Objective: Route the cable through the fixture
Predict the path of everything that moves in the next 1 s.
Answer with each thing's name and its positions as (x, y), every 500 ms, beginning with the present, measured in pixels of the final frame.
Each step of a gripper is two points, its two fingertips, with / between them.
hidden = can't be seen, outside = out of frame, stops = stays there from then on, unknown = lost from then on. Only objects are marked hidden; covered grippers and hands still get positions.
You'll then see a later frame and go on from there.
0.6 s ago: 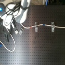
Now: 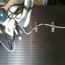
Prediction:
white cable with colored tape marks: (25, 32) (25, 33) (25, 33)
robot's right gripper: (18, 25)/(18, 24) (20, 27)/(20, 27) (19, 27)/(19, 27)

